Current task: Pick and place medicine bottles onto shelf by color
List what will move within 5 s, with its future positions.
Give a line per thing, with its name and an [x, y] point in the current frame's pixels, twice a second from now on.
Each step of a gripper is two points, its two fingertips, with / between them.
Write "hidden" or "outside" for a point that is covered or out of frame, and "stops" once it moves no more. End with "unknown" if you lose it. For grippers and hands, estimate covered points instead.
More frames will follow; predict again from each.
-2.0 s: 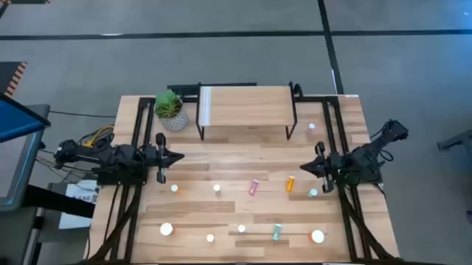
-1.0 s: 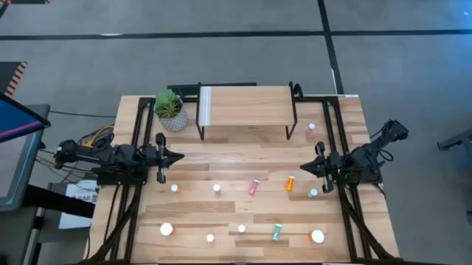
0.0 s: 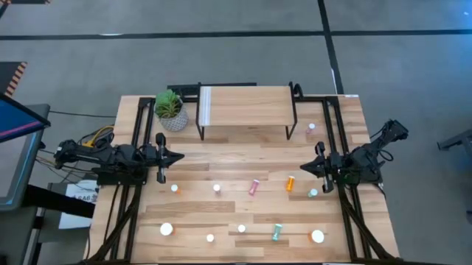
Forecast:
robot's left gripper: [185, 156]/[185, 156] [185, 156]/[185, 156] [185, 156]/[185, 156] [185, 156]/[185, 156] [185, 156]/[185, 156] [184, 156]/[184, 156] [185, 156]/[185, 156] [183, 154]/[183, 154] [178, 152]/[178, 152] [179, 143]/[179, 143] [176, 139]/[176, 139]

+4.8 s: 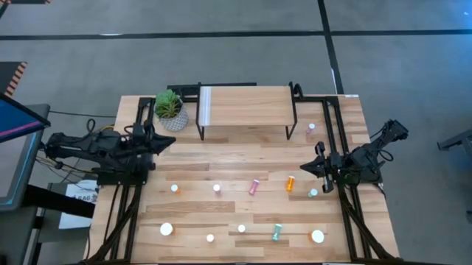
robot's left gripper: [177, 139]/[177, 139] [180, 142]/[180, 142] [183, 151]/[184, 154] [186, 155]/[187, 159] [184, 157]/[185, 160] [182, 157]/[183, 160] [182, 157]/[183, 160] [182, 157]/[183, 160] [182, 159]/[183, 163] [184, 165]/[185, 169] [183, 170]/[184, 178]

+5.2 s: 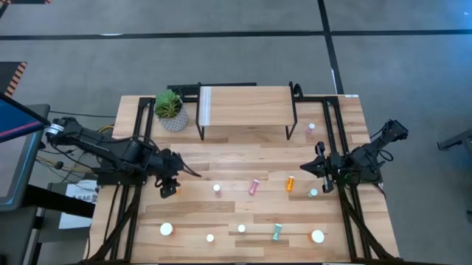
small orange medicine bottle: [176, 189] [176, 189] hidden hidden hidden hidden hidden [201, 133] [210, 114] [218, 103] hidden
robot's left gripper: [178, 175]/[179, 185] [175, 181]/[176, 191] [175, 180]/[177, 190] [175, 182]/[177, 192] [175, 186]/[175, 192] [178, 186]/[179, 191] [191, 156]/[193, 161] [195, 129]/[197, 134] [206, 110]/[207, 115] [214, 94]/[215, 98] [208, 86]/[210, 89]

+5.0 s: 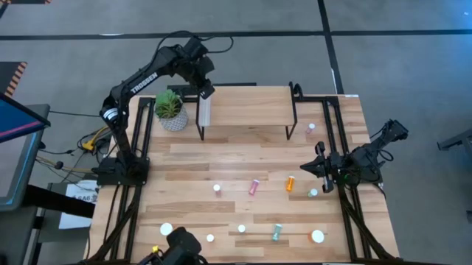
robot's left gripper: [208, 86]/[210, 89] [209, 88]/[212, 91] [208, 90]/[211, 93] [208, 91]/[211, 95] [208, 90]/[211, 96] [197, 79]/[200, 86] [196, 101]/[198, 109] [202, 147]/[202, 156] [208, 155]/[207, 165] [209, 142]/[210, 152] [220, 147]/[222, 156]

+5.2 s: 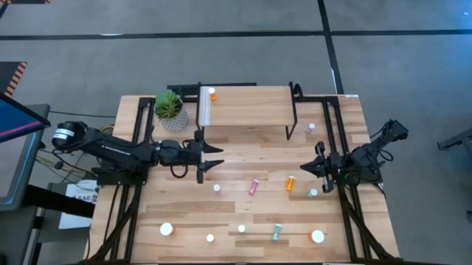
robot's left gripper: [223, 151]/[224, 160] [223, 147]/[224, 157] [223, 147]/[223, 157] [223, 140]/[223, 150] [222, 138]/[223, 147] [223, 142]/[223, 152] [221, 138]/[222, 147] stops
robot's right gripper: [300, 168]/[300, 166] [300, 168]/[300, 166] [300, 168]/[300, 166] [303, 164]/[303, 163] [311, 148]/[311, 147] [305, 147]/[305, 145] [305, 146]/[307, 140] [304, 141]/[309, 135] [307, 131]/[314, 127] [311, 129]/[318, 126] [313, 127]/[321, 126]

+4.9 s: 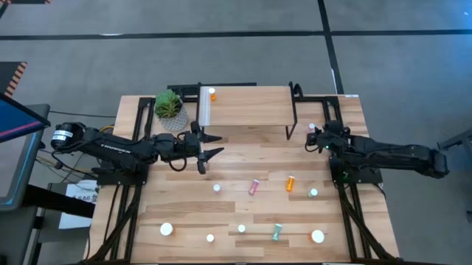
pink medicine bottle: [310, 129] [310, 129] [310, 129] [310, 129] [310, 129] [310, 129] [309, 129] [306, 125] [310, 113] [296, 93] [266, 80]
robot's left gripper: [222, 139]/[224, 148] [222, 139]/[224, 148] [222, 139]/[224, 148] [222, 139]/[224, 148] [222, 139]/[224, 148] [222, 139]/[224, 148] [222, 139]/[224, 148] [222, 139]/[224, 148] [212, 133]/[215, 141] [211, 133]/[214, 141] [208, 132]/[211, 140]
robot's right gripper: [314, 127]/[322, 126] [309, 131]/[321, 129] [307, 130]/[320, 129] [305, 130]/[318, 130] [304, 129]/[315, 128] [306, 130]/[312, 129] [305, 130]/[309, 130] [302, 129]/[306, 128] [307, 115]/[312, 114] [294, 95]/[298, 93] [261, 82]/[265, 79]

